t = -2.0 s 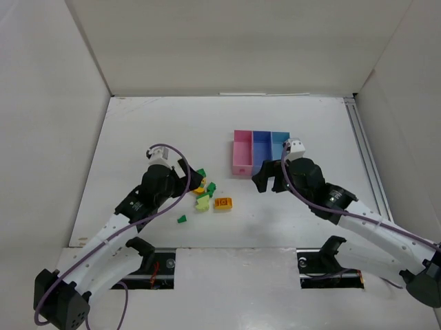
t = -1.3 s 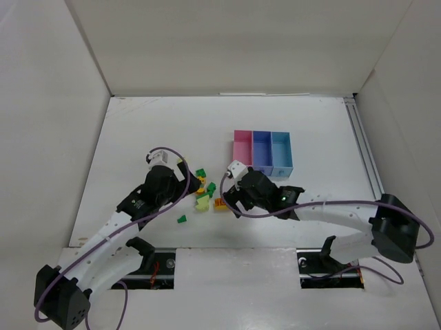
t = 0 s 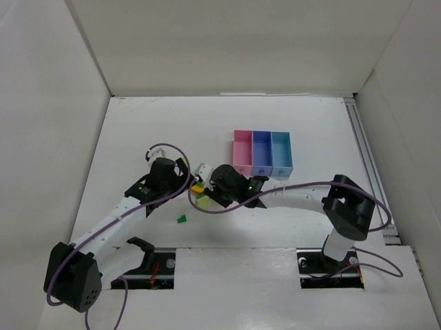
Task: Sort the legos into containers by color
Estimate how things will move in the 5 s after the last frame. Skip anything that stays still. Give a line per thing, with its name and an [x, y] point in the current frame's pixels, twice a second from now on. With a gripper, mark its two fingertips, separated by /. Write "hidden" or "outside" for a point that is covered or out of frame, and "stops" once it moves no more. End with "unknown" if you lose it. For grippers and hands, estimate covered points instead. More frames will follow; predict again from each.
small orange square lego: hidden [202, 181] [202, 181] [202, 181] hidden hidden [220, 161] [225, 164] [231, 164] [244, 148] [246, 141]
green square lego: [199, 184] hidden hidden hidden hidden hidden hidden [218, 166] [220, 168] [218, 170] [218, 173]
robot's left gripper: [175, 191]/[195, 180] [178, 193]/[199, 183] [182, 193]/[203, 184] [184, 193]/[205, 186] [193, 187]/[206, 184] [194, 183]/[206, 182] [209, 162]/[220, 167] [215, 166]/[225, 173] [214, 165]/[224, 172] [212, 170]/[221, 176] [211, 172]/[221, 178]
robot's right gripper: [216, 198]/[220, 191] [234, 151]/[241, 146] [241, 146]/[248, 144] [237, 147]/[256, 143] [238, 149]/[256, 146] [238, 153]/[256, 149] [233, 164]/[241, 158] [224, 165]/[232, 162] [223, 163]/[227, 163] [244, 144]/[248, 144] [243, 138]/[249, 138]

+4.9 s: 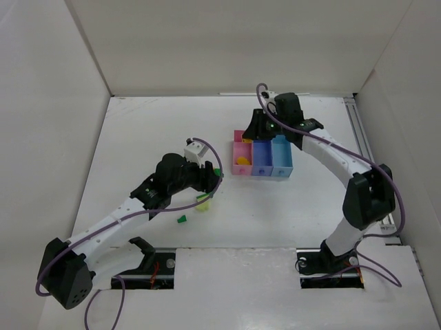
small orange square lego: [247, 140] [244, 148] hidden hidden hidden hidden [243, 148] stops
orange rounded lego: hidden hidden [218, 166] [218, 165] [218, 162] [217, 163] [227, 165] [227, 168] [222, 170] [222, 171] [232, 143]
green square lego: [218, 173] [218, 173] [221, 172] [222, 169] [222, 166] hidden [237, 164] [233, 165] [228, 168] [241, 152] [264, 140]
robot's left gripper: [211, 172]/[221, 178] [211, 173]/[221, 178] [217, 169]/[225, 177] [218, 166]/[226, 175] [217, 162]/[225, 171] [210, 154]/[228, 173] [203, 147]/[218, 162] [217, 156]/[222, 177] [220, 161]/[223, 175] [219, 163]/[221, 169] [224, 142]/[227, 144]
robot's right gripper: [243, 136]/[249, 136] [240, 146]/[250, 146] [225, 161]/[233, 155] [220, 164]/[230, 160] [221, 166]/[226, 164] [222, 164]/[226, 162] [237, 165]/[239, 162] [233, 166]/[233, 162] [227, 170]/[227, 165] [234, 159]/[235, 155] [265, 137]/[268, 136]

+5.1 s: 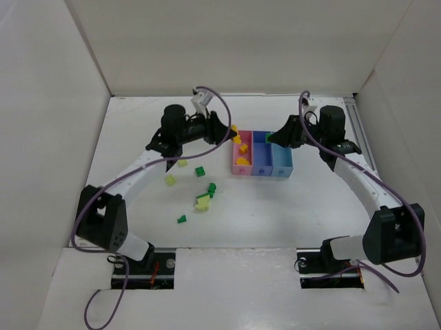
orange rounded lego: [236, 135] [248, 144] [241, 153] stops
green square lego: [269, 138] [289, 140] [281, 143] hidden [259, 159] [259, 160] [258, 161] [258, 161] [258, 161] hidden hidden
green flat lego plate: [205, 195] [205, 195] [205, 195] [205, 195] hidden hidden hidden hidden [235, 171] [242, 171] [241, 169]
lime sloped lego: [203, 200] [203, 200] [203, 200] [203, 200] hidden hidden hidden hidden [230, 175] [240, 176] [240, 174]
robot's left gripper: [231, 130]/[236, 132] [245, 136]/[251, 137] [234, 137]/[253, 141] [195, 139]/[217, 137] [187, 168]/[209, 163] [192, 207]/[215, 201] [193, 207]/[210, 203] [200, 207]/[211, 206] [222, 176]/[232, 181] [229, 173]/[238, 181] [230, 170]/[239, 179]
robot's right gripper: [269, 137]/[274, 137] [289, 139]/[295, 139] [277, 140]/[283, 140] [260, 149]/[269, 149] [251, 150]/[268, 147] [257, 161]/[274, 158] [259, 162]/[276, 159] [259, 162]/[276, 160] [252, 167]/[263, 163] [242, 167]/[251, 165] [240, 171]/[247, 170]

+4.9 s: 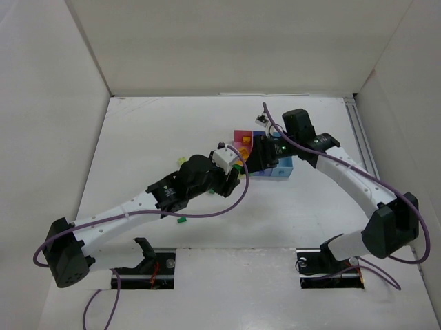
green flat lego plate: [241, 169] [241, 168] [265, 145] [272, 146] [271, 151] [265, 151] [263, 151] [262, 151] [285, 132] [302, 125] [336, 129]
lime sloped lego: [240, 174] [239, 173] [261, 147] [267, 149] [267, 154] [261, 154] [260, 155] [260, 155] [260, 163] [260, 157] hidden
lime studded lego brick: hidden hidden [238, 185] [246, 200] [259, 204] stops
robot's left gripper: [230, 171]/[239, 179] [230, 169]/[239, 178] [229, 175]/[238, 184] [233, 147]/[247, 157] [247, 147]/[257, 158] [259, 150]/[265, 159] [261, 149]/[264, 155] [261, 150]/[262, 155] [260, 156]/[262, 160] [262, 141]/[266, 143] [282, 132]/[288, 135]
robot's right gripper: [240, 171]/[247, 169] [242, 171]/[245, 170] [271, 145]/[274, 145] [273, 150]/[276, 150] [273, 157]/[275, 156] [267, 157]/[269, 155] [265, 156]/[266, 154] [264, 155]/[265, 153] [281, 140]/[283, 139] [301, 127]/[306, 128] [333, 133]/[340, 136]

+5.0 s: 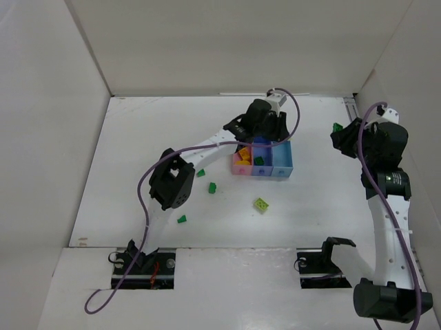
green flat lego plate: [338, 129] [337, 133] [318, 135] [264, 146] [260, 157] [259, 157] [259, 157] [259, 157] hidden [259, 157] [259, 157]
lime studded lego brick: [261, 204] [261, 204] [261, 204] [261, 204] [261, 204] [261, 204] [261, 204] [262, 205] [265, 191] [285, 157] [278, 149]
robot's left gripper: [282, 132]/[288, 135] [278, 140]/[287, 144] [238, 130]/[260, 134] [188, 169]/[210, 162] [183, 174]/[205, 165] [174, 181]/[195, 168] [172, 195]/[192, 181] [171, 197]/[191, 182] [171, 192]/[192, 179] [167, 170]/[187, 157] [169, 161]/[188, 151]
robot's right gripper: [333, 133]/[340, 136] [333, 137]/[340, 140] [314, 139]/[321, 141] [262, 151]/[269, 152] [255, 147]/[268, 148] [238, 168]/[256, 161] [252, 206]/[272, 199] [255, 204]/[264, 201] [254, 183]/[262, 181] [281, 150]/[289, 150] [279, 146]/[296, 146]

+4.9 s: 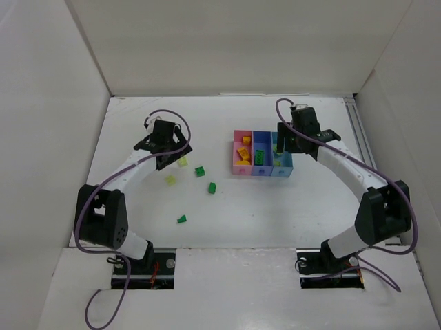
small lime square lego: [183, 162] [183, 162] [183, 163] hidden hidden [278, 156] [277, 152] [277, 152] [277, 152] [277, 152] hidden
robot's left gripper: [169, 162]/[188, 151] [172, 166]/[187, 158] [178, 163]/[186, 159] [197, 151]/[203, 149] [287, 133]/[293, 134] [276, 143]/[296, 148] [203, 135]/[228, 130] [162, 192]/[184, 177] [158, 197]/[177, 179] [157, 198]/[177, 179] [174, 183]/[196, 170]
robot's right gripper: [279, 147]/[296, 147] [286, 144]/[305, 145] [286, 152]/[304, 153] [300, 148]/[318, 152] [324, 146]/[343, 156] [323, 151]/[342, 160] [282, 159]/[301, 158] [214, 191]/[231, 182] [205, 189]/[219, 185] [210, 187]/[216, 186] [245, 152]/[251, 152]

